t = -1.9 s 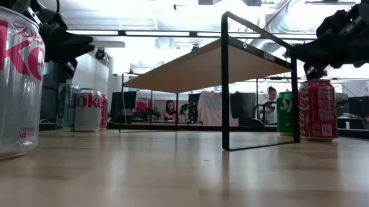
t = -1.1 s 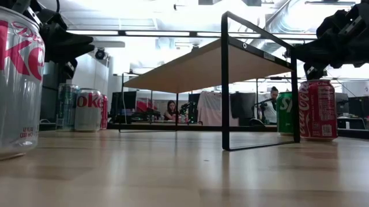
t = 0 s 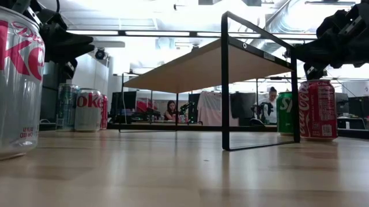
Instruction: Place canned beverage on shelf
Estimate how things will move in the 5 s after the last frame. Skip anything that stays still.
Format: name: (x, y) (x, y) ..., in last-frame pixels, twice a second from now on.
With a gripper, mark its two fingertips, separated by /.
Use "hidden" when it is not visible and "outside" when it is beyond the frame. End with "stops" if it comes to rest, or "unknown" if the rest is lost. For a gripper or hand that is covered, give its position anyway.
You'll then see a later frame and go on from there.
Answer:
robot's left gripper: (95, 41)/(95, 41) (95, 41)/(95, 41) (95, 41)/(95, 41) (95, 41)/(95, 41) (96, 14)/(96, 14) (108, 1)/outside (101, 26)/(113, 19) (67, 52)/(82, 54) (67, 72)/(84, 74) (63, 72)/(79, 76) (64, 76)/(81, 80)

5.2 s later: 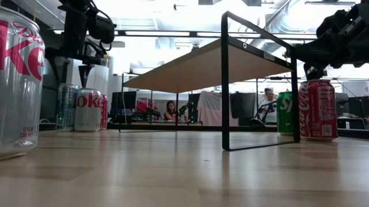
blue and silver Red Bull can: (67, 108) (66, 108) (67, 108) (67, 108) (63, 97) (84, 33) (148, 3) (145, 30) (150, 47) (151, 55) (150, 56)
robot's left gripper: (61, 76)/(78, 80) (55, 88)/(74, 91) (62, 90)/(80, 92) (65, 90)/(75, 91) (58, 78)/(69, 78) (78, 22)/(86, 18) outside (142, 18)/(145, 14) (153, 36)/(155, 32) (153, 42)/(155, 38) (153, 42)/(155, 37)

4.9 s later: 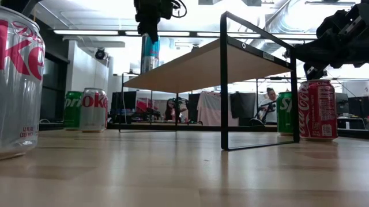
blue and silver Red Bull can: (150, 56) (150, 56) (150, 56) (150, 56) (150, 56) (150, 56) (150, 56) (151, 56) (149, 55) (149, 51) (141, 51)
robot's left gripper: (153, 42)/(155, 37) (159, 29)/(162, 23) (152, 28)/(161, 22) (145, 33)/(157, 30) (144, 27)/(155, 22) (143, 34)/(156, 30) (144, 35)/(157, 32) (145, 39)/(157, 37) (147, 38)/(154, 36) (146, 36)/(149, 32) (149, 31)/(150, 26)

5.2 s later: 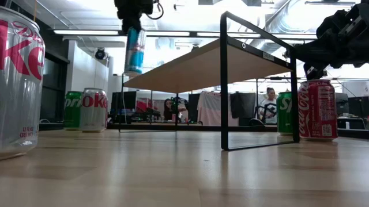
blue and silver Red Bull can: (135, 52) (140, 52) (140, 56) stops
robot's left gripper: (140, 35)/(140, 30) (144, 35)/(143, 30) (144, 40)/(144, 36) (144, 42)/(144, 37) (144, 43)/(144, 35) (148, 29)/(148, 22) outside outside outside outside outside
robot's right gripper: (289, 53)/(289, 53) (289, 53)/(289, 53) (289, 53)/(289, 53) (289, 53)/(289, 53) (289, 53)/(289, 53) (289, 53)/(289, 53) (289, 53)/(289, 53) (287, 52)/(287, 52) (295, 16)/(295, 16) outside (280, 10)/(287, 16)

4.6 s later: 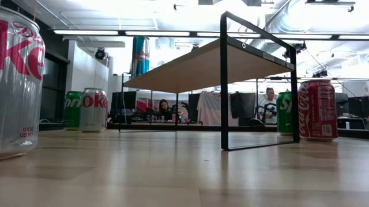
blue and silver Red Bull can: hidden hidden hidden hidden hidden hidden hidden (299, 61) (244, 13) (213, 16) (210, 14)
robot's right gripper: outside (288, 26)/(301, 31) (307, 66)/(328, 65) (304, 84)/(321, 84) (304, 95)/(320, 94) (305, 96)/(319, 95) (316, 89)/(328, 88) (295, 42)/(307, 45) outside outside/(227, 11) outside/(226, 7)

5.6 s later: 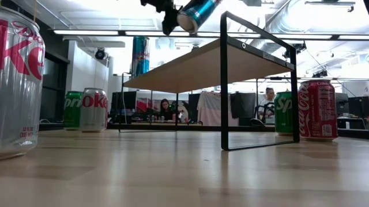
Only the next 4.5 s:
blue and silver Red Bull can: (202, 6) (199, 7) (179, 3) (184, 3) hidden hidden hidden hidden hidden (180, 32)
robot's left gripper: (203, 15)/outside (198, 17)/(199, 10) (178, 9)/(179, 3) outside outside outside outside outside outside outside
robot's right gripper: outside outside/(216, 0) outside/(236, 12) outside outside outside outside outside outside (174, 14)/(178, 25)

